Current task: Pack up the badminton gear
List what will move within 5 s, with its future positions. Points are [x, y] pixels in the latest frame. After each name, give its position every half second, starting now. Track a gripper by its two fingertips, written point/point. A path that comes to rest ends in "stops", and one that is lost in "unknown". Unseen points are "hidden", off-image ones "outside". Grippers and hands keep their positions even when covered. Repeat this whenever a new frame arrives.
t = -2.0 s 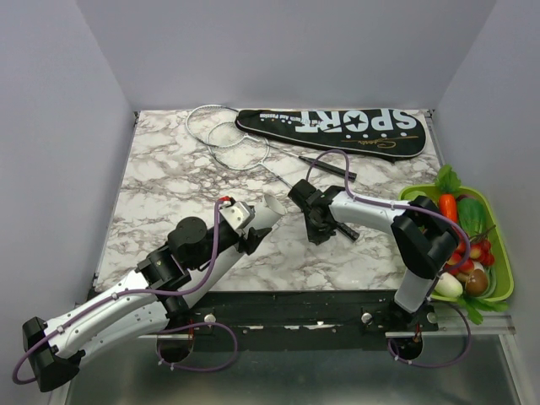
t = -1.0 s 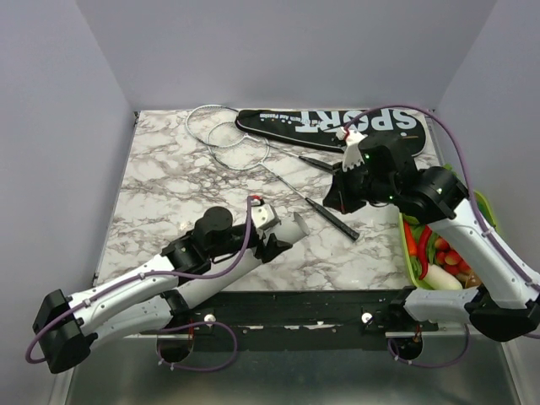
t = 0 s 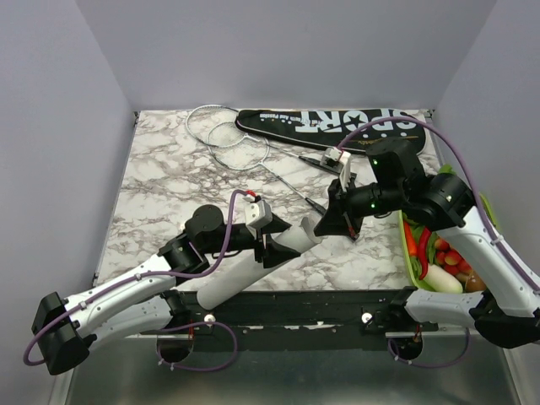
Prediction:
white shuttlecock tube: [258, 264] [258, 264] [258, 264] [257, 264] [251, 265] [247, 268] [246, 270] [245, 265] [248, 242] [228, 201] [178, 183]
translucent tube lid: [313, 228] [311, 229] [310, 230] [306, 230] [303, 231] [299, 232] [295, 229] [295, 225] [297, 205] [300, 177] hidden
robot's left gripper: [296, 230]/[301, 252] [296, 230]/[301, 252] [296, 230]/[300, 252] [295, 231]/[299, 253] [291, 233]/[296, 255] [285, 231]/[291, 254] [280, 230]/[286, 253] [280, 226]/[287, 249] [282, 215]/[291, 237] [252, 149]/[267, 165] [181, 138]/[199, 147]
robot's right gripper: [315, 231]/[315, 231] [309, 235]/[309, 235] [307, 237]/[307, 237] [303, 241]/[304, 238] [297, 241]/[299, 237] [289, 226]/[291, 223] [287, 224]/[288, 220] [295, 224]/[297, 220] [302, 218]/[302, 218] [327, 187]/[327, 187] [328, 201]/[328, 201]

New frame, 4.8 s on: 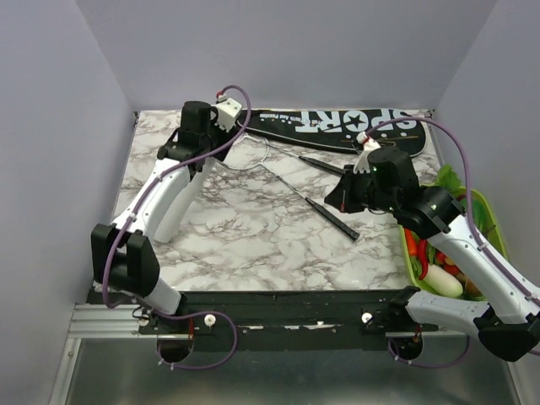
white shuttlecock tube: [189, 186] [162, 179] [156, 179] [155, 198] [154, 206] [150, 207] [140, 206] [117, 204] [111, 204] stops
translucent tube lid: hidden hidden hidden hidden [175, 155] hidden hidden hidden [127, 151] stops
robot's left gripper: [207, 134]/[225, 145] [160, 153]/[178, 160] [144, 144]/[171, 150] [215, 125]/[242, 136] [225, 182]/[250, 187] [201, 190]/[227, 189] [167, 184]/[191, 176] [140, 191]/[163, 179] [171, 189]/[192, 176] [192, 184]/[216, 175] [190, 187]/[215, 181]
robot's right gripper: [327, 198]/[327, 198] [329, 203]/[329, 203] [323, 206]/[332, 204] [323, 183]/[340, 185] [338, 160]/[351, 171] [336, 127]/[347, 138] [334, 126]/[344, 137] [334, 135]/[342, 148] [341, 142]/[346, 155] [343, 146]/[343, 146] [347, 136]/[347, 136]

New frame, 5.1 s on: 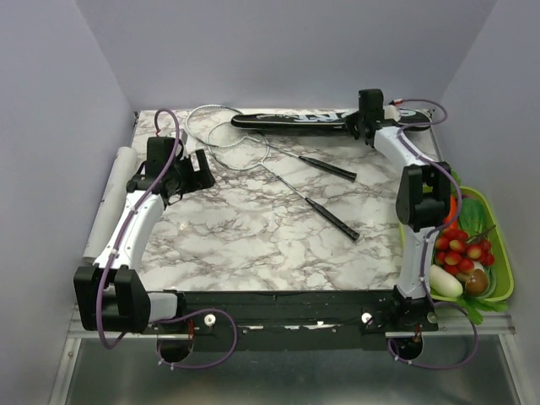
black SPORT racket bag: [334, 121] [300, 131] [262, 181] [250, 190] [243, 195] [241, 194] [240, 195] [240, 195] [238, 194] [206, 181] [195, 166]
robot's left gripper: [189, 185]/[214, 180] [191, 169]/[217, 167] [226, 188]/[248, 198] [228, 209]/[253, 220] [220, 217]/[246, 227] [216, 214]/[243, 226] [212, 215]/[238, 227] [215, 213]/[234, 222] [225, 215]/[225, 215] [180, 186]/[180, 186] [178, 182]/[178, 182]
robot's right gripper: [348, 123]/[348, 123] [316, 114]/[316, 114] [273, 155]/[273, 155] [261, 172]/[261, 172] [261, 167]/[261, 167] [261, 168]/[261, 168] [261, 169]/[261, 169] [262, 170]/[262, 170] [259, 166]/[260, 167] [279, 153]/[288, 157] [299, 140]/[313, 141]

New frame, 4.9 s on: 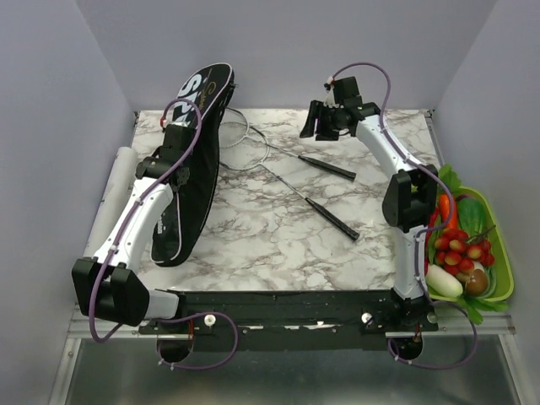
black SPORT racket bag: [194, 164] [200, 178] [200, 181] stops
badminton racket with black grip: [270, 145] [270, 145] [270, 145] [271, 150] [273, 159] [275, 167] [275, 167] [275, 167] [276, 168] [278, 169] [284, 173]
robot's left gripper: [175, 179]/[175, 179] [182, 186]/[182, 186] stops
robot's right gripper: [301, 137]/[315, 140] [289, 152]/[303, 149] [290, 157]/[304, 154] [297, 164]/[305, 163] [315, 181]/[315, 181] [304, 166]/[312, 165] [281, 164]/[290, 163] [280, 170]/[289, 169] [279, 176]/[287, 175] [282, 176]/[285, 175] [284, 176]/[284, 176]

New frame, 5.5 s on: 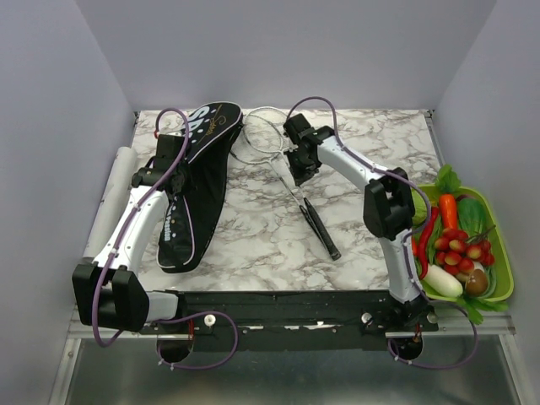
black SPORT racket bag: [200, 184] [201, 184] [201, 184] [199, 185] [201, 185] [212, 184] [231, 183] [243, 189] [234, 197] [230, 204] [232, 202]
badminton racket with black grip: [291, 179] [301, 223] [300, 251] [300, 252] [304, 249] [313, 242] [309, 243] [292, 235] [271, 221] [259, 212] [263, 211]
robot's left gripper: [184, 187]/[184, 187] [184, 186]/[184, 186] [184, 186]/[184, 186] [183, 187]/[183, 187] [183, 187]/[183, 187] [195, 186]/[195, 186] [222, 188]/[222, 188] [240, 204]/[240, 204] [247, 228]/[247, 228] [251, 230]/[251, 230] [253, 227]/[253, 227]
robot's right gripper: [298, 184]/[298, 184] [315, 231]/[315, 231] [309, 259]/[309, 259] [292, 242]/[301, 239] [297, 233]/[297, 233] [308, 225]/[308, 225] [299, 227]/[299, 227] [278, 215]/[278, 215] [256, 200]/[256, 200] [253, 200]/[264, 198] [293, 236]/[306, 230]

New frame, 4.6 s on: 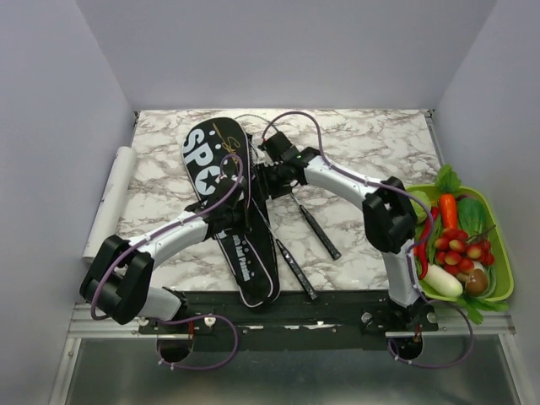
black SPORT racket bag: [230, 204] [232, 202] [234, 200] [233, 199] [232, 198] [231, 196] [226, 194] [224, 193] [223, 193] stops
badminton racket with black grip: [261, 213] [263, 211] [263, 211] [263, 211] [262, 208] [250, 191] [237, 189] [235, 189] [233, 189] [232, 189] [228, 189]
robot's left gripper: [252, 230]/[252, 230] [254, 225]/[254, 225] [252, 223]/[252, 223] [252, 222]/[252, 222] [250, 221]/[250, 221] [250, 219]/[250, 219] [248, 220]/[248, 220] [250, 215]/[264, 216] [231, 217]/[232, 217] [206, 252]/[206, 252] [219, 243]/[219, 243]
robot's right gripper: [259, 201]/[271, 198] [300, 249]/[314, 243] [301, 267]/[314, 262] [295, 274]/[306, 269] [296, 278]/[301, 276] [279, 254]/[284, 253] [271, 252]/[276, 250] [268, 250]/[273, 249] [265, 248]/[270, 247] [265, 249]/[270, 247] [260, 249]/[265, 248]

